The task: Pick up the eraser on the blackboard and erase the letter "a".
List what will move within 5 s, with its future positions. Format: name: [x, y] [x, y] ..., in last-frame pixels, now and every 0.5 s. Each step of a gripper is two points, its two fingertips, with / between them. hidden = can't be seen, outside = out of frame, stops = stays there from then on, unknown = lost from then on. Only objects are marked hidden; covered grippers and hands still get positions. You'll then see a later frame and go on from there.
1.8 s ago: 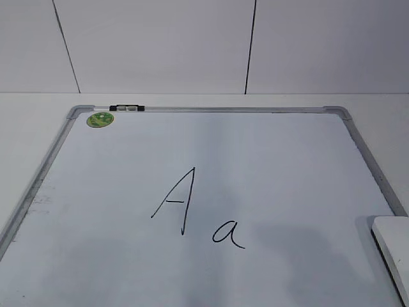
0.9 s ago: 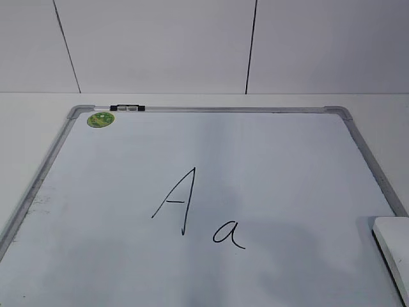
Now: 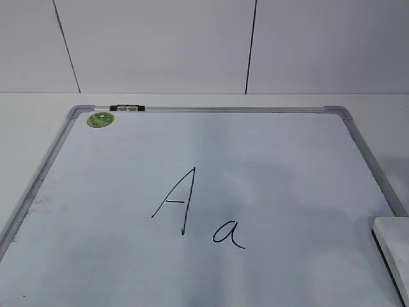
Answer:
right gripper: outside outside outside outside [408, 274]/[408, 270] [400, 272]/[408, 268] [392, 270]/[408, 265] [388, 269]/[408, 264] [387, 268]/[408, 263] [386, 274]/[408, 269] [386, 275]/[408, 269]

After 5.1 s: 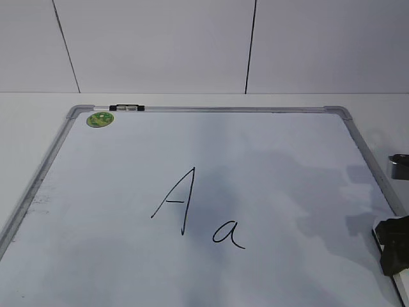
white board eraser: [408, 263] [408, 263] [408, 254] [398, 225] [378, 199] [360, 193] [345, 195] [347, 196] [347, 198] [347, 198] [338, 208]
right gripper: [387, 275]/[408, 269] [386, 274]/[408, 268] [387, 265]/[408, 259] [372, 235]/[408, 228] [351, 210]/[408, 200] [333, 205]/[396, 193] [318, 207]/[378, 193] [320, 209]/[380, 194] [320, 210]/[380, 195] [319, 211]/[380, 195] [312, 222]/[371, 203]

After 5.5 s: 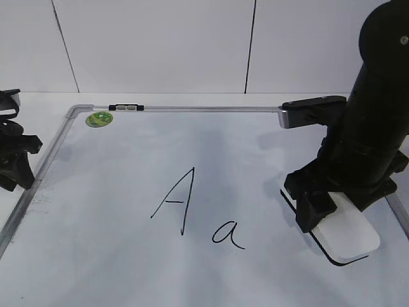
white board eraser: [330, 218] [330, 218] [331, 217] [331, 217] [328, 215] [299, 208] [285, 213] [271, 218] [259, 223] [245, 234] [231, 253]
left gripper: [11, 191]/[29, 189] [14, 192]/[31, 190] [16, 193]/[33, 192] [21, 193]/[32, 192] stops
right gripper: [305, 232]/[362, 211] [305, 232]/[362, 211] [305, 232]/[362, 210] [306, 231]/[363, 210] [302, 229]/[359, 208] [275, 222]/[327, 198] [264, 228]/[311, 204] [252, 234]/[296, 209] [242, 239]/[284, 212] [228, 253]/[270, 222] [215, 276]/[256, 239]

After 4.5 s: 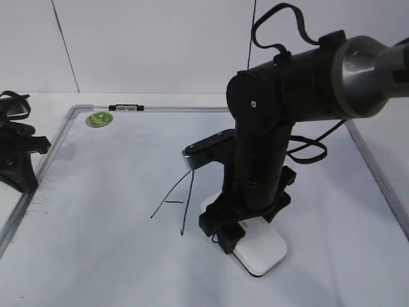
white board eraser: [244, 234] [231, 252] [230, 211] [248, 163] [313, 104] [391, 89] [385, 127] [377, 157] [372, 168] [371, 172] [370, 172]
right gripper: [228, 253]/[269, 223] [215, 275]/[256, 238] [212, 232]/[255, 197] [231, 182]/[276, 150] [290, 122]/[345, 98] [359, 105]/[408, 91] [357, 139]/[408, 129] [353, 167]/[405, 158] [349, 178]/[399, 170] [349, 182]/[397, 174] [347, 182]/[395, 174]

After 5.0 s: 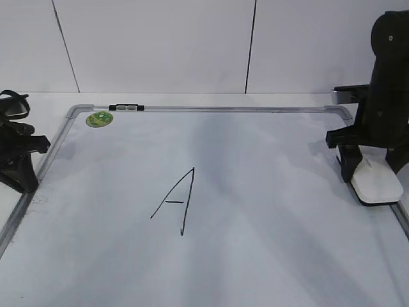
white board eraser: [369, 172] [366, 173] [366, 173] [366, 179] [364, 177] [362, 175] stops
left gripper: [23, 193]/[32, 193] [23, 193]/[32, 193] [23, 193]/[32, 193] [23, 193]/[32, 193] [23, 193]/[32, 193] [18, 193]/[32, 192] [10, 169]/[33, 167] outside outside outside outside
right gripper: [346, 182]/[395, 174] [343, 182]/[391, 175] [343, 182]/[391, 175] [344, 187]/[389, 181] [341, 175]/[385, 171] [352, 134]/[397, 132] [375, 81]/[407, 80] outside outside outside outside

